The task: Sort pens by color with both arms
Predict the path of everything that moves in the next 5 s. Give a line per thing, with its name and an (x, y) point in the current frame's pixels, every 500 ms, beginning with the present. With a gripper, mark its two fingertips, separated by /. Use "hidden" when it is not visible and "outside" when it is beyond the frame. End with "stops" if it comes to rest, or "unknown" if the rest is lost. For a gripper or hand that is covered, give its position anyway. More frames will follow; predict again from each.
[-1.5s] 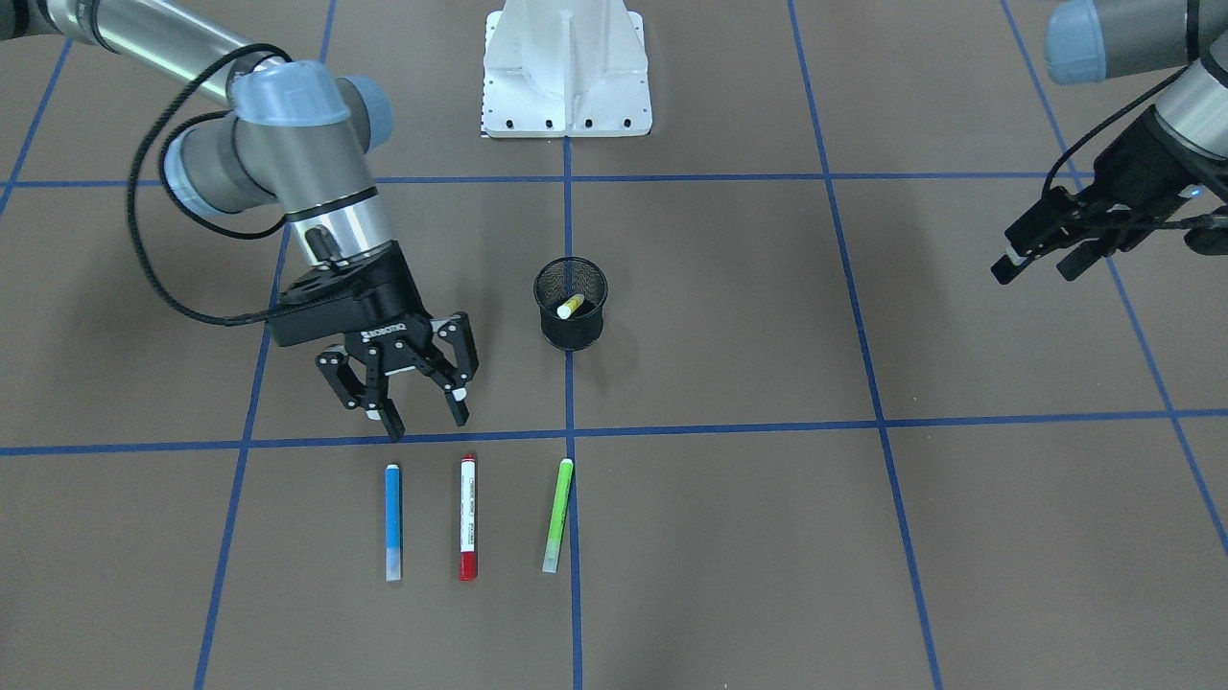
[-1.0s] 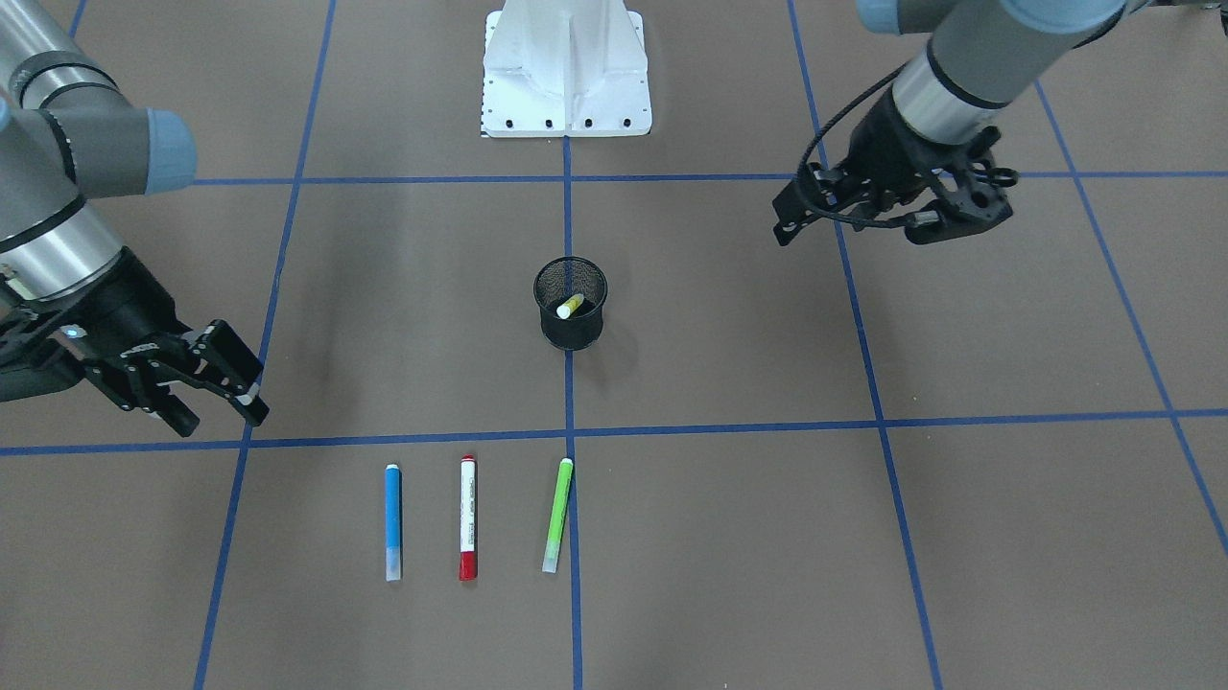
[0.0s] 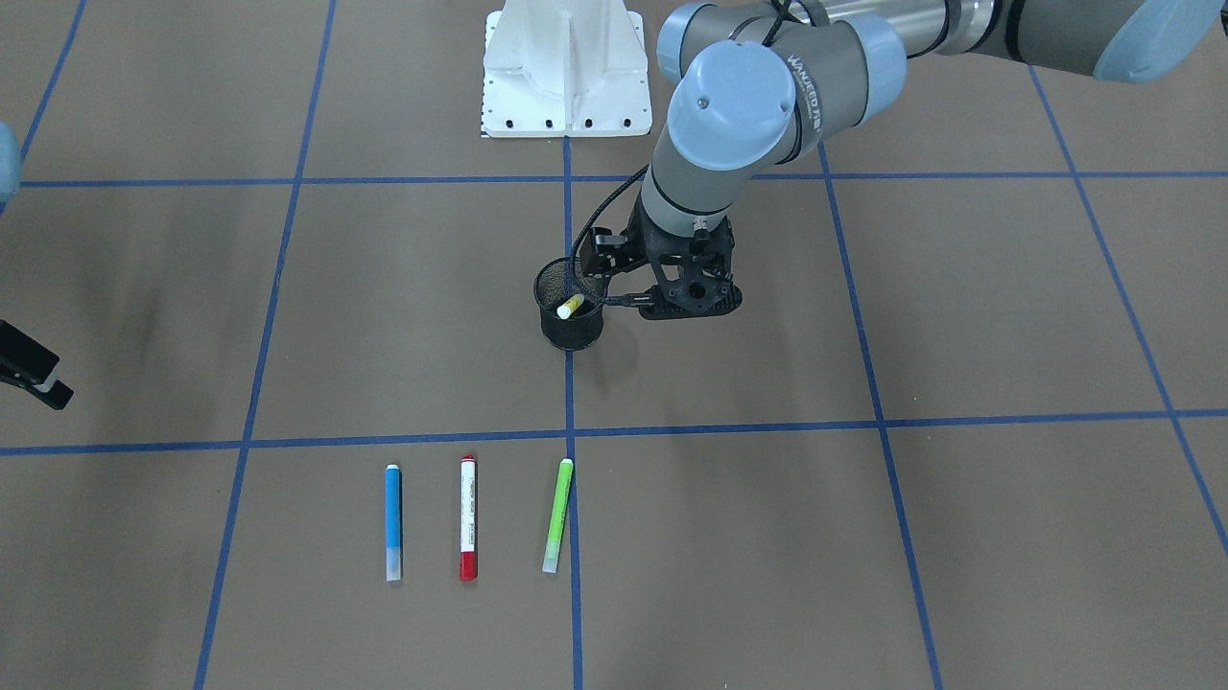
yellow highlighter pen: (574, 305) hidden hidden hidden hidden hidden hidden (610, 366) (650, 458) (671, 527) (660, 539)
robot's left gripper: (678, 277)/(606, 281) (635, 310)/(562, 311) (595, 307)/(529, 309) (589, 311)/(540, 312) (582, 312)/(551, 312) (575, 304)/(562, 304) (586, 261)/(571, 261) (617, 326)/(599, 326) (674, 478)/(656, 479) (681, 518)/(666, 519) (672, 521)/(657, 522)
robot's right gripper: (65, 402)/outside (29, 394)/outside (29, 396)/outside (31, 396)/outside (32, 397)/outside (31, 398)/outside (28, 401)/outside (26, 405)/outside (23, 413)/outside stops

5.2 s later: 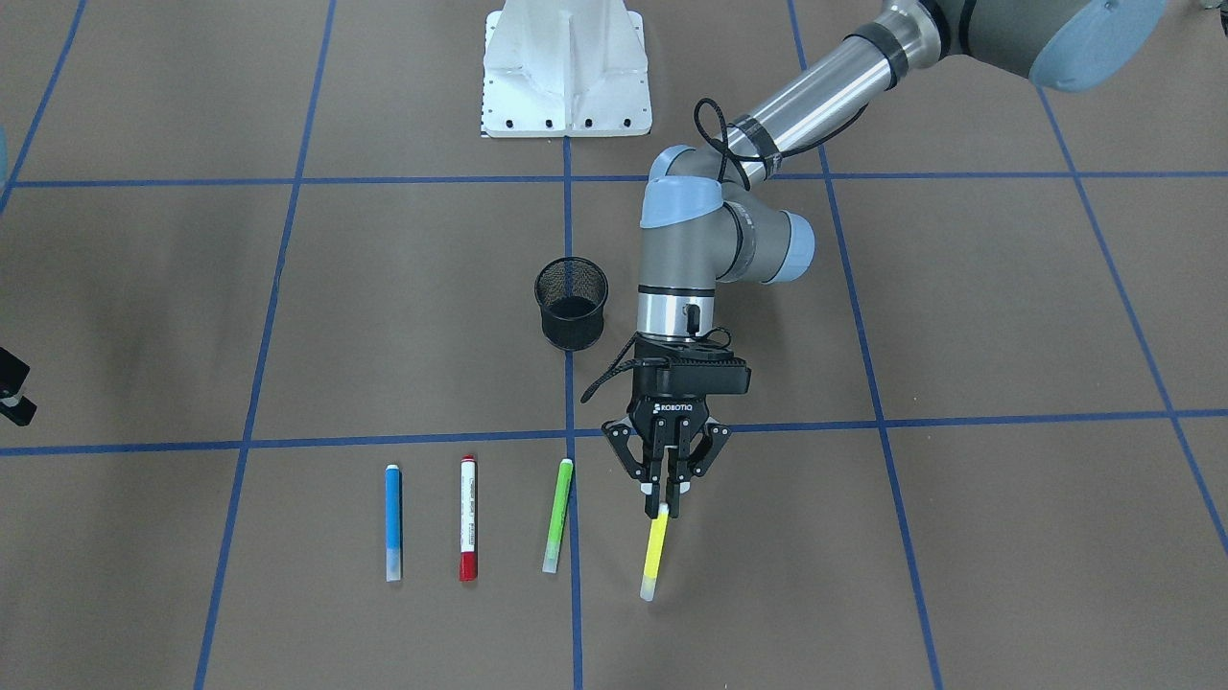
robot's left gripper: (668, 517)/(653, 517) (674, 505)/(632, 506) (681, 482)/(600, 479) (783, 459)/(696, 455) (1041, 423)/(944, 411) outside/(1160, 354) outside/(1224, 287) outside stops
robot's right gripper: (28, 418)/outside (28, 419)/outside (30, 421)/outside (35, 435)/outside (6, 449)/outside outside outside stops

